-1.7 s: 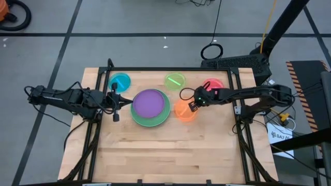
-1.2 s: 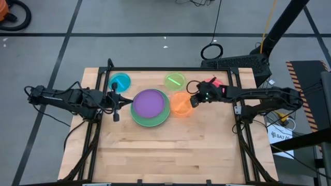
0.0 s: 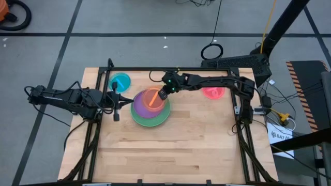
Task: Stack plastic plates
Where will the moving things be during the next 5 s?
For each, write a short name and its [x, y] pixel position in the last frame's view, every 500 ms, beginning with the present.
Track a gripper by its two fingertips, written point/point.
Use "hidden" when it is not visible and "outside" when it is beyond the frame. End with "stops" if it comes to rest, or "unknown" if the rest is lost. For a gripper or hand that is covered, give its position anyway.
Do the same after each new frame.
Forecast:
orange translucent plastic bowl: [154, 99] [152, 100] [149, 101] stops
robot's left gripper: [134, 101]/[134, 101] [134, 101]/[134, 101] [136, 97]/[136, 97] [140, 92]/[140, 92] [136, 85]/[136, 85] [126, 86]/[126, 86] [122, 89]/[122, 89] [123, 90]/[124, 93] [125, 88]/[126, 91] stops
robot's right gripper: [162, 89]/[162, 89] [161, 91]/[163, 89] [170, 93]/[171, 90] [177, 98]/[178, 94] [181, 90]/[182, 86] [183, 87]/[184, 83] stops

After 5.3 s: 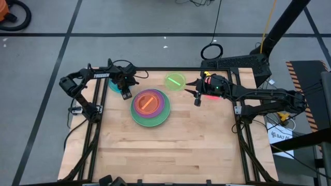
blue translucent plastic bowl: [119, 83] [120, 82] [124, 83] [128, 83] [132, 84] [141, 93] [146, 100] stops
robot's left gripper: [124, 90]/[125, 93] [124, 89]/[126, 93] [124, 90]/[125, 90] [124, 88]/[124, 88] [131, 92]/[131, 92] [141, 104]/[141, 104] [143, 110]/[143, 111] [143, 109]/[143, 112] [144, 108]/[143, 113] [142, 95]/[142, 100] [135, 88]/[136, 93]
robot's right gripper: [185, 89]/[186, 84] [185, 88]/[186, 84] [185, 88]/[186, 84] [185, 88]/[186, 84] [185, 88]/[186, 84] [185, 88]/[186, 84] [185, 88]/[186, 84] [185, 88]/[186, 84] [184, 89]/[185, 85] [177, 88]/[179, 85] [178, 82]/[181, 80]

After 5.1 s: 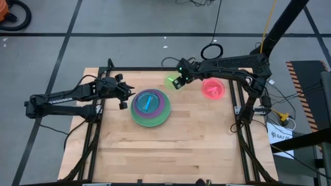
lime green translucent plastic bowl: [175, 82] [175, 82] [175, 82] [172, 82] [172, 83] [170, 81] [167, 80] [157, 86] [151, 96] [150, 100] [150, 100]
robot's left gripper: [135, 88]/[135, 93] [135, 88]/[136, 93] [135, 88]/[136, 93] [135, 88]/[136, 93] [135, 88]/[136, 93] [135, 88]/[136, 93] [135, 88]/[136, 93] [136, 86]/[137, 91] [137, 85]/[138, 90] [137, 85]/[138, 90] [141, 91]/[141, 96]
robot's right gripper: [179, 82]/[182, 80] [185, 79]/[188, 78] [184, 79]/[187, 78] [180, 80]/[183, 79] [180, 81]/[181, 81] [179, 81]/[179, 81] [179, 73]/[179, 73] [167, 77]/[167, 77] [160, 87]/[160, 87] [159, 89]/[161, 88] [160, 92]/[162, 89]

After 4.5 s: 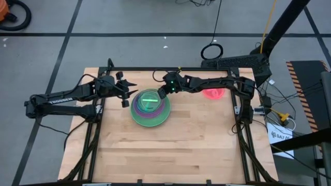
pink translucent plastic bowl: [213, 89] [213, 89] [213, 89] [213, 89] [213, 89] [213, 89] [213, 89] [210, 87] [194, 80] [163, 88] [148, 99]
robot's left gripper: [137, 85]/[138, 90] [141, 91]/[141, 96] [149, 98]/[150, 102] [142, 102]/[143, 106] [143, 103]/[143, 107] [145, 101]/[145, 105] [144, 96]/[144, 101] [143, 97]/[143, 102] [142, 95]/[142, 100] [137, 92]/[138, 97] [137, 95]/[137, 101]
robot's right gripper: [159, 89]/[161, 88] [160, 92]/[162, 89] [174, 89]/[176, 86] [174, 93]/[176, 90] [190, 92]/[192, 90] [204, 95]/[207, 94] [203, 94]/[206, 93] [203, 92]/[203, 92] [191, 87]/[191, 87] [165, 98]/[165, 98] [152, 110]/[152, 110]

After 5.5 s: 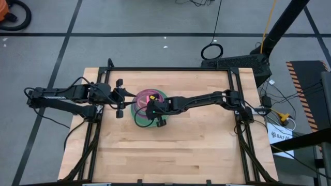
robot's left gripper: [136, 96]/[137, 102] [136, 96]/[137, 102] [136, 98]/[136, 103] [133, 104]/[133, 109] [124, 102]/[124, 107] [119, 98]/[119, 103] [121, 99]/[121, 104] [121, 99]/[121, 104] [130, 105]/[131, 110] [130, 102]/[131, 106] [130, 102]/[131, 106]
robot's right gripper: [151, 110]/[151, 110] [151, 111]/[151, 109] [155, 112]/[154, 108] [168, 109]/[168, 106] [188, 103]/[188, 101] [201, 102]/[201, 99] [207, 102]/[208, 100] stops

